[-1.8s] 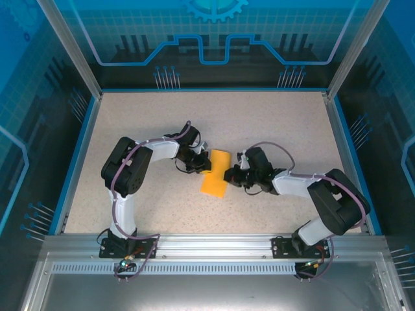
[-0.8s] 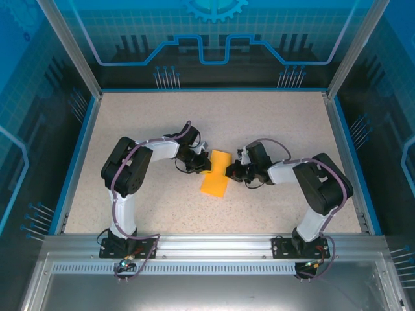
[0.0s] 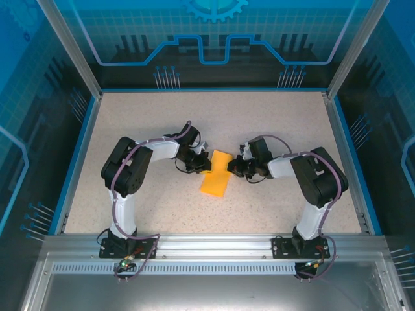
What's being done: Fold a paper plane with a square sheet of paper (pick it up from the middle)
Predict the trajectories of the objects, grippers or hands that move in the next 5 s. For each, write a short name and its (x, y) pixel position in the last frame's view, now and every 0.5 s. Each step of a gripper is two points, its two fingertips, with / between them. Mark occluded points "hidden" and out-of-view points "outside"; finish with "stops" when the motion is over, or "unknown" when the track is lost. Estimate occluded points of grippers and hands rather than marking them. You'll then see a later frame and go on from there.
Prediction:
robot's left gripper: (210, 172)/(210, 172) (210, 172)/(210, 172) (210, 172)/(210, 172) (210, 172)/(210, 172) (210, 172)/(210, 172) (210, 172)/(210, 172) (210, 172)/(210, 172) (210, 173)/(210, 173) (209, 173)/(210, 173) (208, 167)/(211, 166) (191, 161)/(196, 159)
robot's right gripper: (227, 169)/(227, 169) (228, 164)/(228, 164) (228, 158)/(228, 158) (229, 159)/(229, 159) (230, 154)/(230, 154) (230, 157)/(230, 157) (231, 153)/(231, 153) (227, 146)/(228, 147) (225, 160)/(227, 161) (214, 177)/(216, 178) (216, 190)/(218, 191)

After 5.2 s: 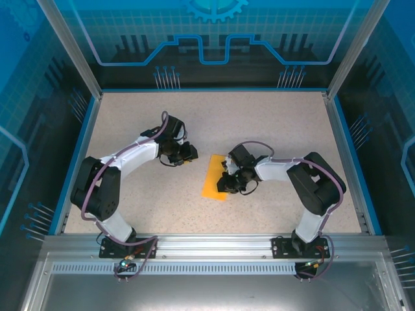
robot's left gripper: (191, 160)/(196, 158) (190, 157)/(197, 154) (172, 151)/(190, 144) (188, 165)/(202, 157) (204, 180)/(217, 171) (208, 182)/(217, 175) (210, 184)/(217, 179) (214, 183)/(219, 179) (212, 179)/(219, 174) (216, 177)/(221, 173) (217, 176)/(218, 176)
robot's right gripper: (218, 191)/(220, 192) (227, 184)/(230, 184) (240, 176)/(252, 177) (232, 183)/(241, 186) (229, 184)/(236, 186) (228, 184)/(234, 187) (227, 185)/(233, 187) (226, 185)/(233, 187) (225, 186)/(231, 188) (225, 187)/(231, 189) (220, 187)/(229, 186)

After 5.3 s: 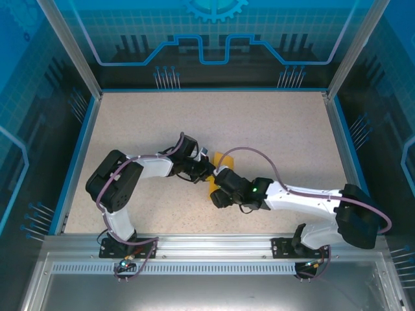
robot's left gripper: (217, 176)/(218, 176) (217, 176)/(217, 176) (217, 176)/(217, 176) (214, 179)/(217, 177) (205, 172)/(213, 167) (208, 175)/(216, 171) (213, 179)/(222, 176) (214, 180)/(220, 178) stops
robot's right gripper: (216, 196)/(228, 189) (210, 195)/(220, 187) (214, 194)/(220, 189) (219, 191)/(219, 190) (225, 186)/(225, 186) (230, 184)/(230, 184) (230, 181)/(230, 181) stops

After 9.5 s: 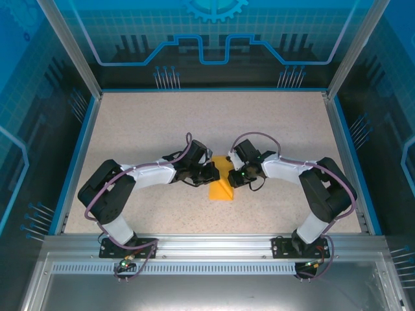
robot's right gripper: (231, 182)/(232, 182) (231, 182)/(231, 182) (231, 182)/(232, 182) (231, 183)/(232, 182) (231, 183)/(232, 182) (231, 183)/(232, 182) (230, 176)/(233, 175) (225, 193)/(226, 193) (228, 194)/(229, 194) (228, 195)/(230, 195) (231, 196)/(233, 196)

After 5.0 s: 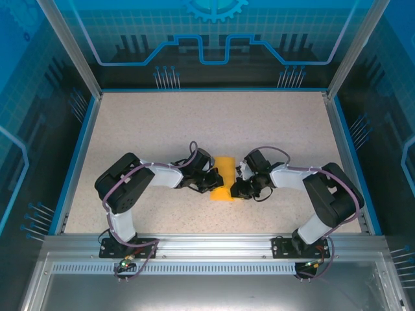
robot's left gripper: (223, 186)/(223, 186) (223, 186)/(223, 186) (223, 186)/(223, 186) (223, 187)/(223, 187) (223, 187)/(223, 187) (223, 187)/(223, 187) (222, 186)/(223, 185) (216, 177)/(216, 177) (211, 171)/(211, 171) (221, 181)/(221, 181) (219, 184)/(219, 184)
robot's right gripper: (231, 196)/(233, 197) (232, 193)/(234, 194) (228, 195)/(230, 196) (232, 200)/(234, 200) (235, 202)/(237, 202) (228, 195)/(231, 195) (230, 196)/(231, 197) (230, 196)/(231, 197) (230, 196)/(231, 197) (230, 196)/(231, 196) (224, 191)/(226, 191)

